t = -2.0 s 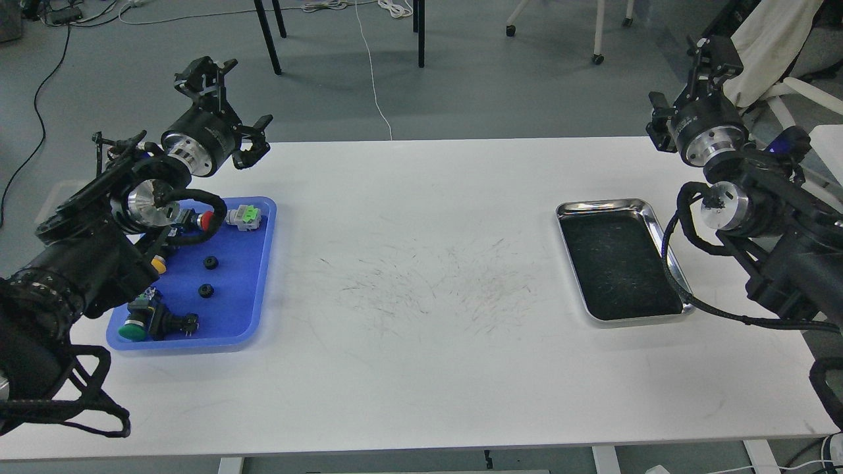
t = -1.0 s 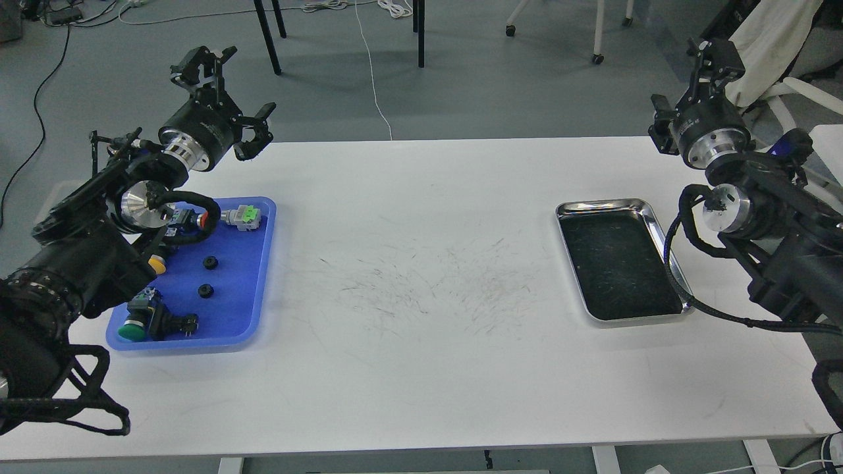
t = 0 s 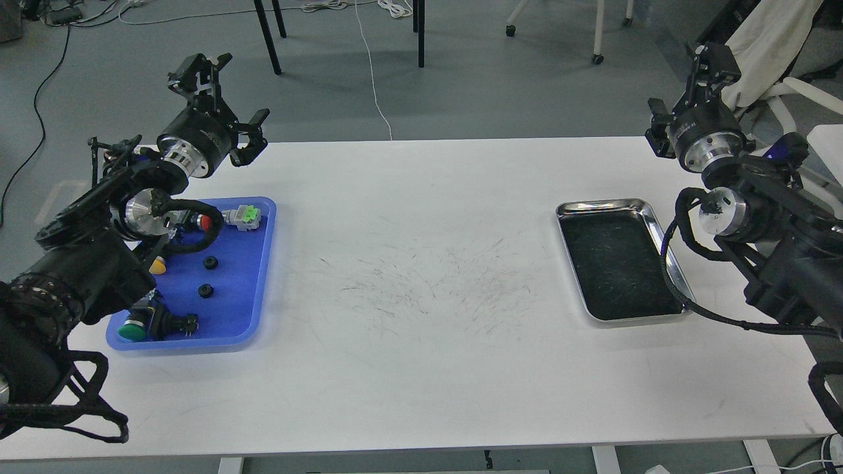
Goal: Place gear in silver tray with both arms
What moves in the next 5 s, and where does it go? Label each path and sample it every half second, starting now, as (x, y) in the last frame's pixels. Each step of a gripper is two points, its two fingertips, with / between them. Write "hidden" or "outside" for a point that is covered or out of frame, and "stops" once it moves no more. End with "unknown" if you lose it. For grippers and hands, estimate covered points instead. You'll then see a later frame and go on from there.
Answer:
robot's left gripper: (228, 58)/(265, 107) (233, 70)/(268, 118) (261, 62)/(276, 116) (265, 52)/(255, 101) (274, 87)/(241, 116) (270, 136)/(226, 137) (252, 210)/(216, 198) (245, 239)/(212, 227) (232, 253)/(200, 242) (228, 267)/(197, 257) (230, 264)/(204, 255)

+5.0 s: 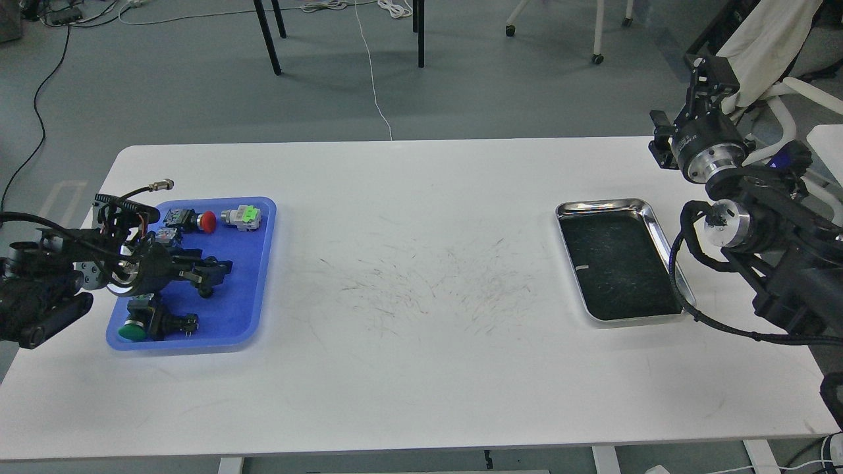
small black gear: (211, 262) hidden (211, 265) (203, 196) (359, 182) (446, 231) (445, 238) (494, 258) (503, 276) (501, 286) hidden
robot's left gripper: (230, 264)/(204, 255) (234, 264)/(223, 260) (218, 269)/(215, 268) (204, 196)/(201, 195) (358, 177)/(357, 176) (454, 234)/(453, 234) (437, 228)/(436, 228) (499, 253)/(498, 253) (506, 273)/(505, 273) (506, 285)/(502, 283) (509, 285)/(500, 280)
robot's right gripper: (691, 58)/(659, 109) (690, 62)/(659, 113) (691, 62)/(659, 113) (683, 68)/(653, 118) (687, 58)/(657, 109) (703, 47)/(671, 100) (701, 53)/(671, 105) (697, 55)/(668, 107) (698, 43)/(669, 97) (701, 35)/(674, 90) (703, 34)/(676, 89)

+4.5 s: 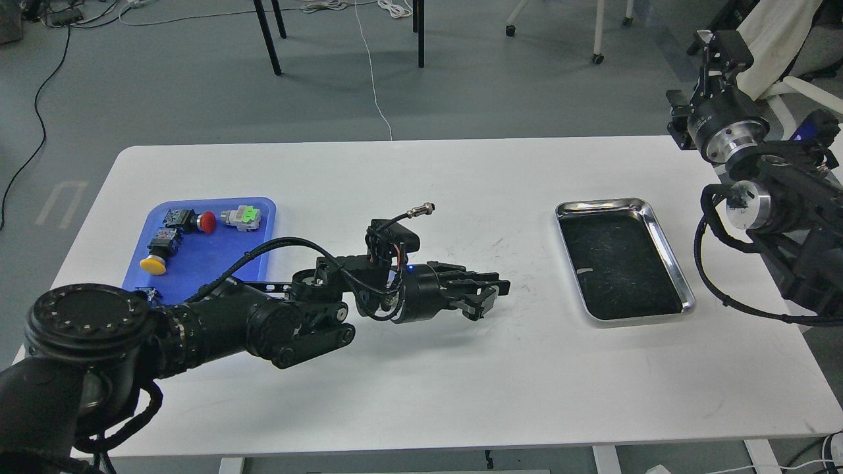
small black gear: (501, 287) hidden hidden (479, 296) stops
robot's left gripper: (507, 285)/(502, 283) (510, 285)/(500, 280) (512, 292)/(493, 281) (522, 250)/(496, 242) (514, 125)/(481, 135) outside/(321, 8) outside/(225, 25) outside/(178, 55) (148, 9)/(180, 61) (166, 67)/(199, 114) (156, 66)/(191, 113)
robot's right gripper: (702, 35)/(675, 89) (703, 35)/(676, 89) (702, 37)/(675, 91) (713, 32)/(685, 87) (729, 4)/(696, 63) outside/(684, 45) (558, 54)/(587, 84) (466, 179)/(504, 161) (474, 260)/(500, 221) (482, 296)/(497, 254) (480, 314)/(491, 275)

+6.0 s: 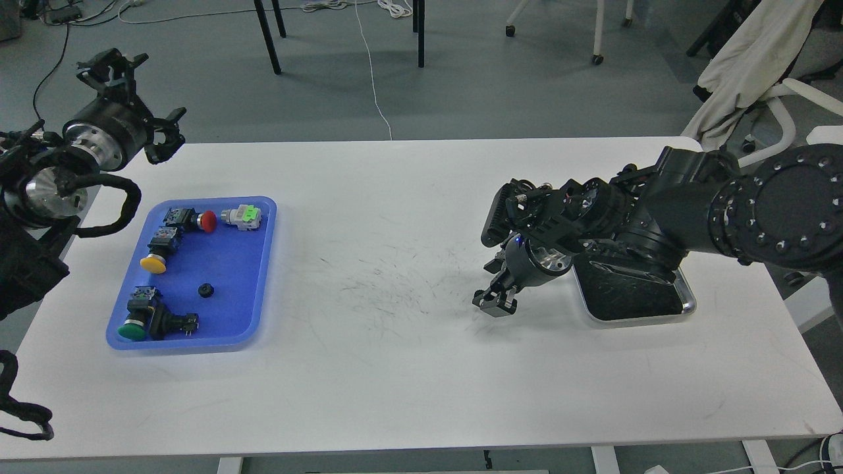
small black gear: (479, 296) (479, 296) (479, 296) (482, 297) (485, 292) (488, 273) (529, 234) (619, 228) (618, 232) (612, 229) (603, 231)
robot's left gripper: (146, 60)/(183, 108) (139, 59)/(176, 107) (138, 58)/(175, 107) (136, 59)/(174, 107) (126, 56)/(165, 105) (125, 54)/(166, 107) (133, 59)/(174, 111) (148, 61)/(186, 113) (144, 59)/(182, 111) stops
robot's right gripper: (487, 306)/(497, 275) (476, 307)/(486, 279) (481, 310)/(490, 286) (484, 303)/(489, 289) (488, 291)/(489, 289) (486, 275)/(487, 274) (515, 240)/(516, 239) (616, 222)/(617, 221) (626, 231)/(627, 230) (615, 230)/(621, 225) (597, 229)/(625, 209)

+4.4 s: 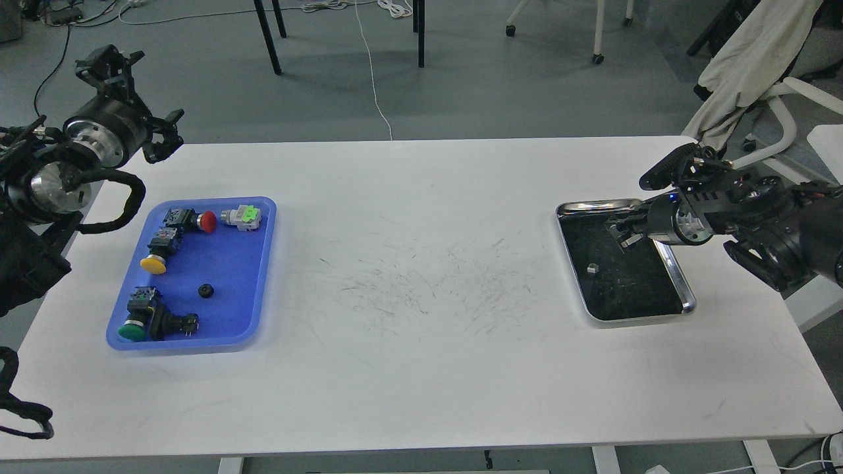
robot's left gripper: (141, 58)/(180, 110) (138, 57)/(177, 109) (143, 58)/(173, 115) (174, 80)/(177, 138) (192, 204)/(155, 233) (230, 266)/(187, 265) (240, 252)/(199, 253) (240, 277)/(197, 270) (250, 288)/(211, 276) (240, 286)/(203, 275) (244, 292)/(213, 281)
robot's right gripper: (617, 228)/(620, 226) (599, 232)/(626, 212) (578, 181)/(614, 169) (603, 130)/(638, 136) (630, 85)/(656, 107) (655, 57)/(674, 89) (657, 55)/(675, 87) (654, 55)/(673, 87) (667, 55)/(685, 88) stops

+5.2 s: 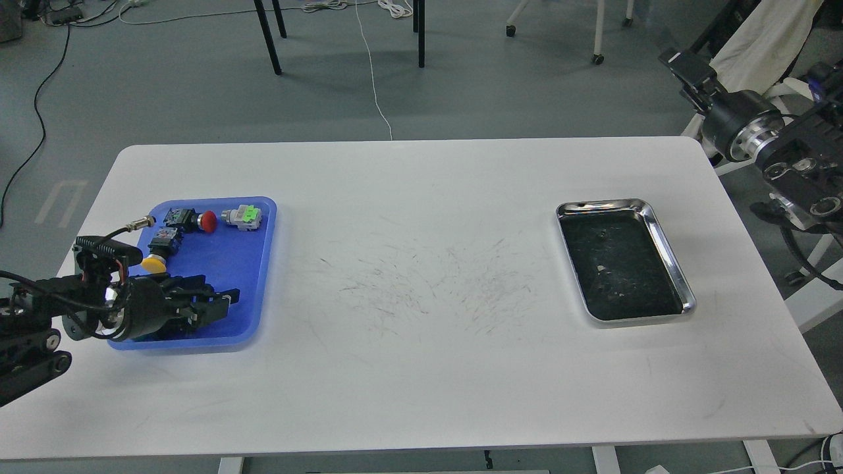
small black gear: hidden hidden hidden hidden (199, 275) (199, 208) (309, 150) (440, 203) (464, 246) (480, 266) (494, 290)
robot's left gripper: (241, 293)/(210, 281) (231, 285)/(199, 273) (235, 295)/(210, 284) (226, 295)/(219, 292) (211, 296)/(210, 295) (178, 218)/(177, 218) (297, 125)/(296, 125) (456, 209)/(456, 209) (468, 246)/(468, 246) (489, 265)/(489, 265) (498, 293)/(497, 292)
robot's right gripper: (667, 58)/(686, 90) (670, 61)/(689, 93) (671, 63)/(689, 95) (671, 67)/(690, 99) (669, 68)/(688, 100) (664, 78)/(683, 109) (665, 66)/(683, 98) (701, 19)/(714, 57) (710, 22)/(720, 62) stops

